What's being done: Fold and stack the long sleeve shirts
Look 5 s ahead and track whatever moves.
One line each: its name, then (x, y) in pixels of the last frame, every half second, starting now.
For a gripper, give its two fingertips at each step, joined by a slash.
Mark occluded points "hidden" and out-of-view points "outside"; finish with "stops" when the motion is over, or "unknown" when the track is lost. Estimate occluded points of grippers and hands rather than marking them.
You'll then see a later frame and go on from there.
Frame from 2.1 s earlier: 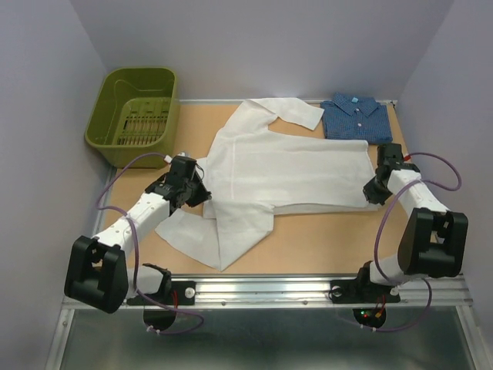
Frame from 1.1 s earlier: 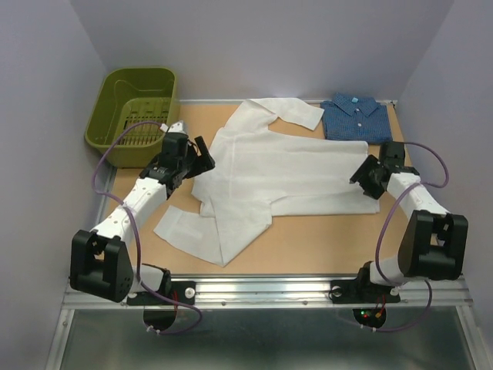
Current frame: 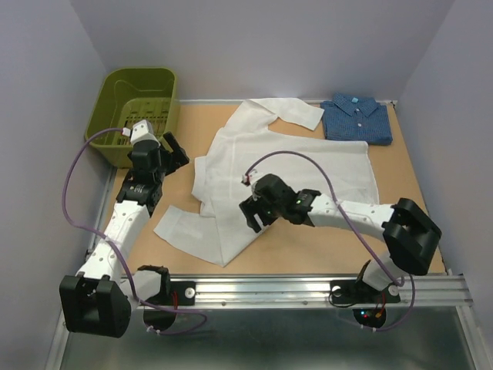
white long sleeve shirt: (263, 177) (263, 177) (263, 177) (264, 176) (268, 174) (274, 167) stops
robot's left gripper: (160, 161)/(183, 151) (153, 161)/(175, 149) (150, 163)/(172, 150) (150, 163)/(172, 150) (150, 163)/(172, 150) (150, 163)/(172, 150) (153, 163)/(175, 151) (182, 198)/(201, 188) (198, 211)/(217, 201) (197, 214)/(212, 206) (207, 212)/(207, 212)
robot's right gripper: (249, 222)/(264, 209) (231, 258)/(240, 239) (219, 258)/(231, 239) (223, 253)/(227, 249) (244, 214)/(244, 214) (257, 162)/(275, 153) (266, 206)/(286, 202) (267, 225)/(284, 225) (264, 222)/(269, 222) (267, 219)/(267, 219) (265, 204)/(265, 204)

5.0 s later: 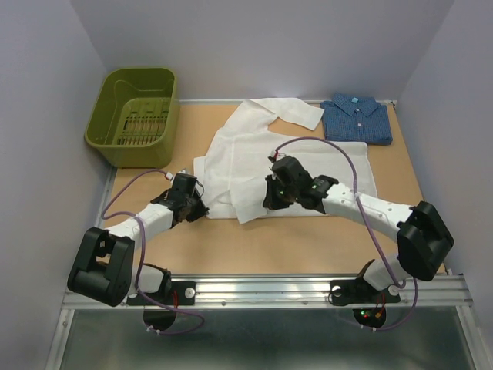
robot's left gripper: (207, 212)/(207, 212) (205, 214)/(205, 214) (200, 217)/(200, 217) (200, 219)/(200, 219) (200, 219)/(200, 219) (199, 218)/(199, 218) (199, 217)/(199, 217) (196, 214)/(196, 214) (188, 219)/(196, 211) (189, 204)/(203, 194) (211, 197)/(224, 192)
robot's right gripper: (265, 204)/(265, 204) (288, 146)/(288, 146) (298, 116)/(298, 116) (297, 100)/(297, 100) (270, 91)/(270, 91) (261, 92)/(261, 92) (283, 132)/(283, 132) (306, 177)/(311, 172) (287, 200)/(312, 188) (301, 194)/(319, 197) (295, 200)/(313, 200)

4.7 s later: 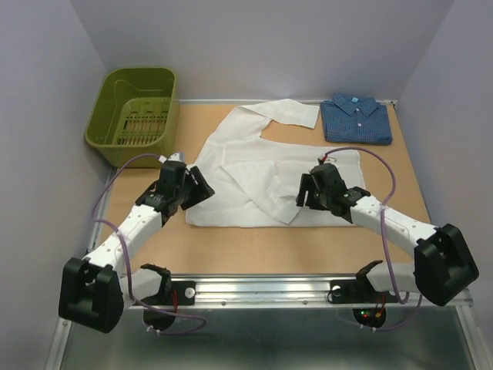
robot's left gripper: (199, 198)/(213, 192) (212, 199)/(225, 194) (212, 201)/(223, 195) (205, 201)/(216, 194) (203, 201)/(213, 193) (198, 195)/(207, 187) (194, 196)/(204, 187) (191, 197)/(201, 190) (208, 186)/(219, 181) (219, 198)/(228, 193) (211, 202)/(219, 197)
robot's right gripper: (298, 199)/(315, 201) (295, 204)/(312, 201) (296, 201)/(308, 198) (303, 196)/(303, 196) (317, 184)/(317, 184) (323, 183)/(323, 183) (332, 189)/(332, 189) (325, 196)/(346, 193) (300, 181)/(322, 182) (311, 186)/(327, 193) (328, 199)/(342, 207)

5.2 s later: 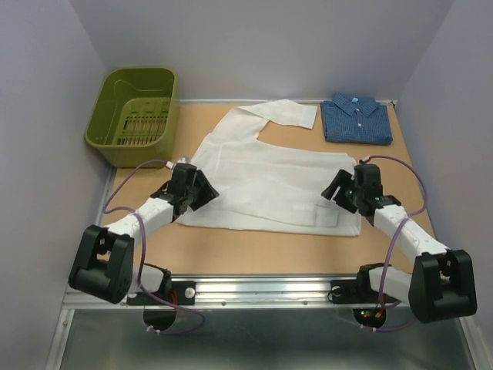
white long sleeve shirt: (266, 177) (266, 177) (266, 177) (267, 176) (268, 176) (268, 176) (268, 176) (269, 176) (275, 178) (281, 181) (281, 181)
robot's left gripper: (208, 200)/(218, 194) (194, 211)/(203, 203) (192, 214)/(200, 206) (190, 212)/(197, 204) (191, 213)/(198, 205) (191, 213)/(198, 206) (190, 213)/(197, 206) (189, 213)/(196, 206) (186, 213)/(193, 206) (184, 208)/(193, 199) (205, 187)/(217, 180)
robot's right gripper: (324, 193)/(338, 201) (331, 198)/(344, 208) (340, 218)/(349, 227) (353, 221)/(358, 229) (328, 188)/(335, 194) (258, 212)/(264, 212) (259, 226)/(263, 226) (293, 225)/(297, 226) (312, 226)/(317, 227) (319, 216)/(329, 218) (286, 199)/(299, 199)

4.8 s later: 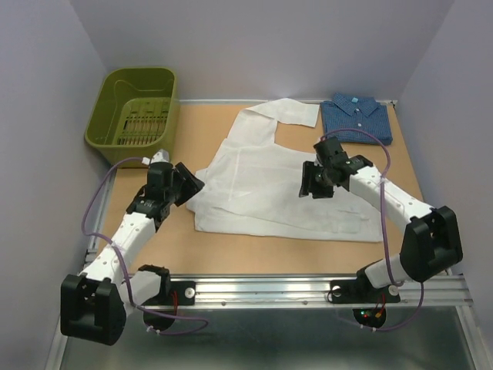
white long sleeve shirt: (281, 181) (281, 181) (280, 187) (279, 193) (279, 194) (279, 194) (279, 194) (279, 194) (273, 189) (269, 184) (267, 183)
robot's left gripper: (192, 191)/(203, 183) (204, 194)/(216, 188) (188, 215)/(197, 207) (183, 199)/(200, 188) (203, 155)/(222, 151) (218, 150)/(233, 147) (223, 152)/(236, 150) (232, 147)/(232, 147) (222, 136)/(222, 136) (218, 126)/(218, 126) (216, 128)/(216, 128)
robot's right gripper: (299, 196)/(311, 198) (277, 206)/(289, 204) (275, 219)/(288, 214) (281, 210)/(300, 202) (338, 173)/(359, 178) (348, 173)/(368, 181) (346, 173)/(366, 181) (344, 175)/(363, 183) (342, 167)/(361, 175) (346, 161)/(358, 165) (342, 157)/(354, 159)

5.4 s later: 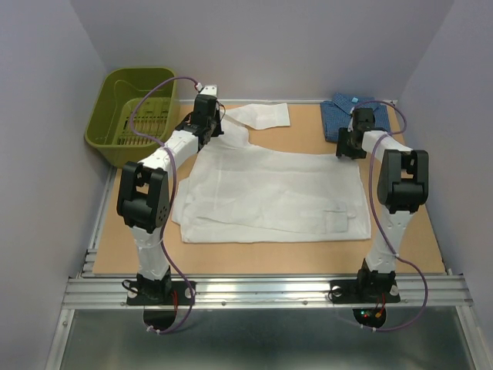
white long sleeve shirt: (267, 183) (267, 182) (267, 180) (268, 180) (269, 187) (268, 193) (268, 195) stops
robot's left gripper: (216, 128)/(216, 128) (215, 128)/(215, 128) (207, 129)/(207, 129) (205, 129)/(205, 129) (204, 144)/(204, 144) (202, 183)/(204, 182) (206, 168)/(221, 165) (223, 183)/(230, 181) (208, 155)/(229, 153) (235, 133)/(254, 137) (247, 133)/(263, 136)
robot's right gripper: (340, 156)/(353, 158) (336, 152)/(347, 151) (339, 148)/(340, 148) (344, 147)/(345, 147) (350, 155)/(351, 155) (345, 182)/(351, 185) (336, 157)/(347, 162) (331, 178)/(340, 183) (329, 173)/(345, 180) (313, 170)/(333, 176) (311, 179)/(331, 184)

